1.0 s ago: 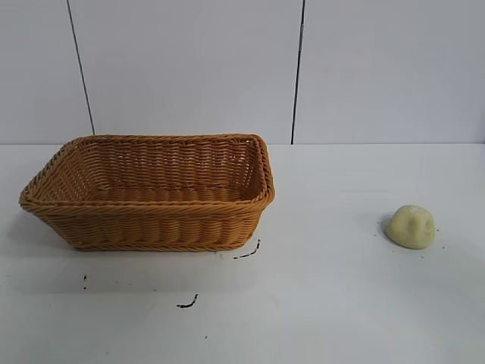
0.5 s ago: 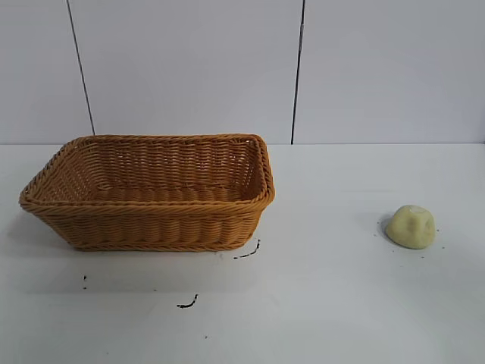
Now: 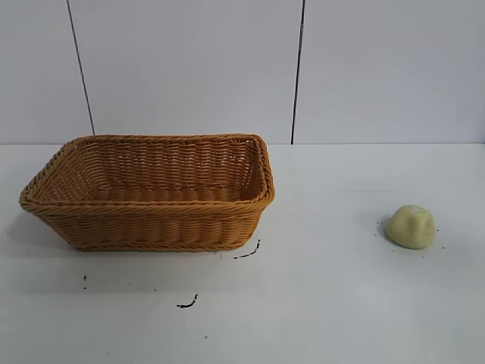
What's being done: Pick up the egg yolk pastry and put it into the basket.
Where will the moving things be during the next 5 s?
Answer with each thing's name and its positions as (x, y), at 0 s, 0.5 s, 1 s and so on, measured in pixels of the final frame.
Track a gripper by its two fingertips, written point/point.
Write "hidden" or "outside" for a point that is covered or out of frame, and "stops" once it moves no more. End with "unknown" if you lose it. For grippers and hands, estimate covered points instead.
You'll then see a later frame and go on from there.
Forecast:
pale yellow egg yolk pastry: (411, 227) (411, 227) (411, 227) (411, 227) (411, 227) (412, 226) (414, 224) (412, 160) (375, 94) (276, 80) (187, 127)
robot's right gripper: outside outside (457, 102)/outside (420, 166)/(462, 167) (394, 210)/(433, 211) (391, 221)/(429, 222) (405, 224)/(415, 224) (408, 159)/(415, 159) (369, 90)/(376, 90) (268, 79)/(275, 79) (169, 118)/(176, 116)

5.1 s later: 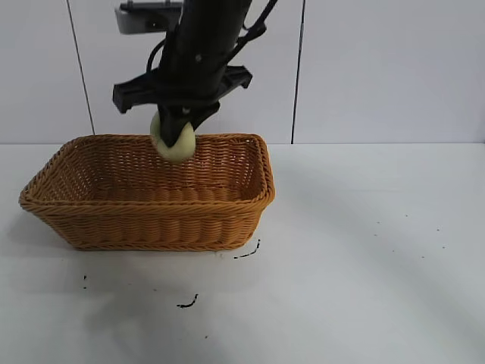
pale yellow egg yolk pastry: (173, 136) (171, 190) (168, 198) stops
robot's right gripper: (164, 132)/(172, 130) (162, 186)/(173, 182) (148, 160)/(187, 147) (208, 106)/(249, 99) (343, 96)/(383, 90) (401, 97)/(444, 97) (401, 85)/(445, 89) (482, 84)/outside outside outside outside

